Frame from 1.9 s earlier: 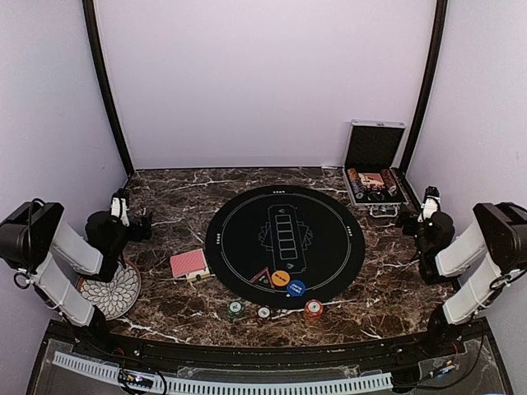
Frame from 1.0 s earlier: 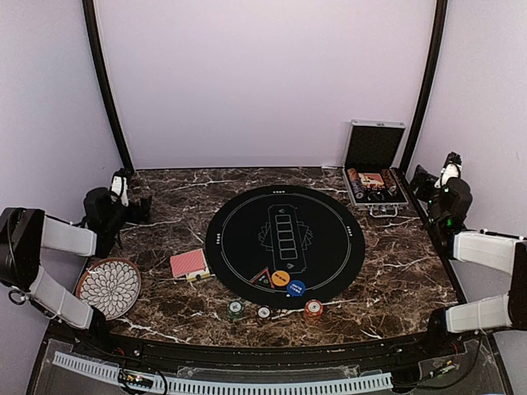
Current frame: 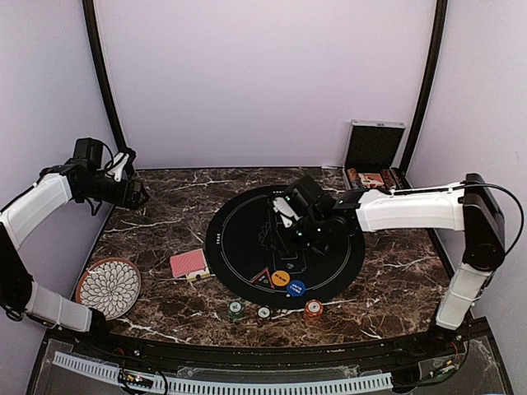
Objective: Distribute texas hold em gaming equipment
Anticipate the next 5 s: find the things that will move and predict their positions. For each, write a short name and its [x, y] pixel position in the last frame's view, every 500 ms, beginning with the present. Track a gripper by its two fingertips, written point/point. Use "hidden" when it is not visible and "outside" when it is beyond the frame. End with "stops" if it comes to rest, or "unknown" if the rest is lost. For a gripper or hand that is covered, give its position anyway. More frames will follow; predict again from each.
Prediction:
red and black triangular marker: [263, 279] [263, 279] [263, 279] [262, 278] [260, 277] [245, 270] [231, 255] [225, 244] stops
left gripper: [143, 204]/[150, 195] [143, 208]/[148, 200] [144, 208]/[150, 200] [145, 208]/[151, 201] [146, 207]/[152, 201] [146, 207]/[152, 201] [146, 207]/[152, 201] [147, 208]/[152, 201] [147, 210]/[153, 204] stops
right gripper: [267, 241]/[285, 258] [256, 272]/[271, 285] [256, 278]/[272, 290] [255, 280]/[272, 293] [254, 278]/[270, 292] [240, 271]/[256, 286] [227, 257]/[242, 272] [227, 248]/[241, 262] [251, 259]/[265, 273] [268, 270]/[281, 285] [271, 280]/[285, 294]

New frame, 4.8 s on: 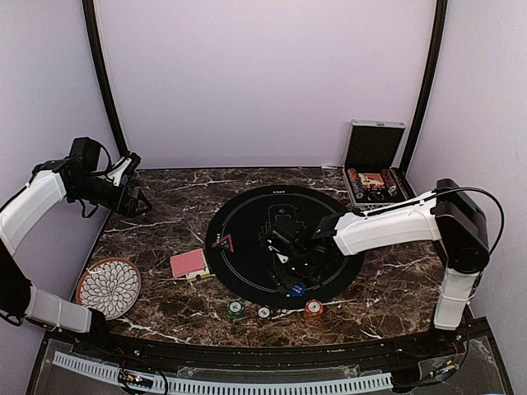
right gripper: [271, 279]/[285, 294] [271, 281]/[285, 295] [269, 271]/[282, 288] [268, 260]/[280, 278] [273, 240]/[281, 255] [277, 215]/[282, 228] [275, 203]/[282, 215] [274, 199]/[282, 211] [266, 236]/[280, 250] [275, 267]/[289, 281] [280, 283]/[295, 296]

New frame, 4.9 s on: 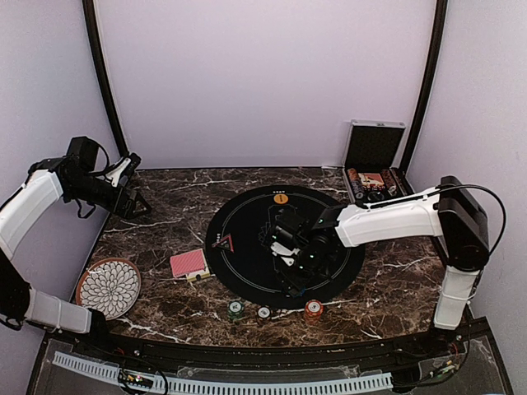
blue small blind button: [296, 288] hidden hidden [296, 288] [296, 288] [299, 287] hidden [309, 285] hidden hidden hidden
right gripper: [280, 283]/[295, 296] [284, 282]/[297, 294] [285, 277]/[299, 290] [283, 274]/[297, 287] [278, 278]/[292, 290] [283, 279]/[297, 292] [295, 280]/[309, 293] [300, 274]/[315, 288] [297, 298]/[313, 312] [296, 303]/[312, 317] [298, 302]/[314, 316]

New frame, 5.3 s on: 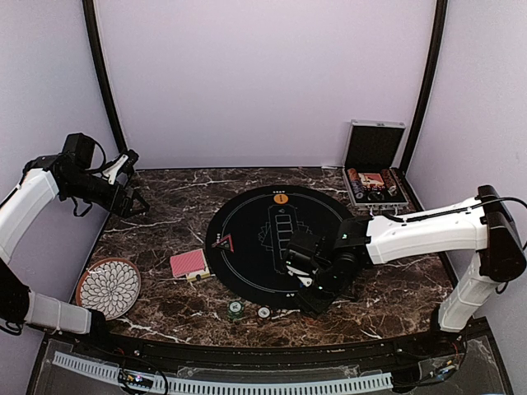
right gripper: [299, 302]/[315, 316] [300, 302]/[316, 316] [299, 299]/[316, 314] [294, 258]/[311, 267] [290, 217]/[306, 221] [290, 205]/[305, 205] [290, 207]/[306, 207] [287, 209]/[307, 212] [286, 256]/[304, 266] [288, 293]/[305, 309] [293, 304]/[311, 318]

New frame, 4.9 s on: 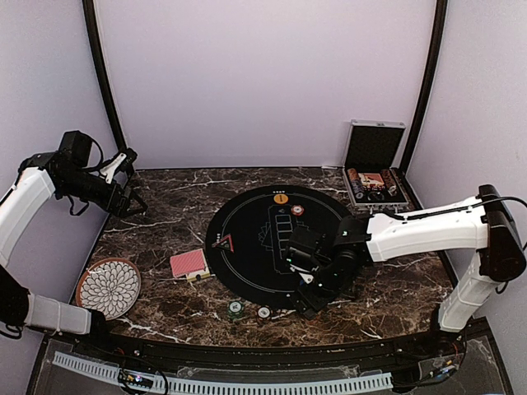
right gripper: [293, 304]/[310, 318] [294, 305]/[311, 319] [297, 304]/[313, 318] [298, 302]/[314, 316] [277, 289]/[294, 303] [257, 276]/[273, 290] [232, 267]/[246, 280] [219, 264]/[233, 277] [238, 265]/[254, 279] [279, 279]/[297, 295] [296, 307]/[313, 322]

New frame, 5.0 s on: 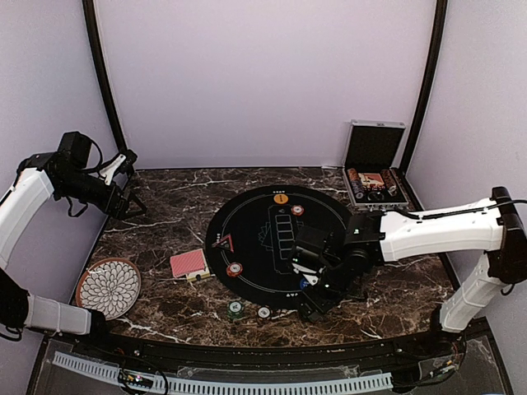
right gripper: [296, 307]/[314, 322] [292, 313]/[308, 327] [294, 312]/[311, 326] [295, 311]/[313, 325] [297, 310]/[314, 324] [298, 309]/[315, 323] [301, 298]/[318, 312] [306, 280]/[323, 293] [315, 270]/[331, 282] [318, 274]/[334, 284] [314, 266]/[332, 274]

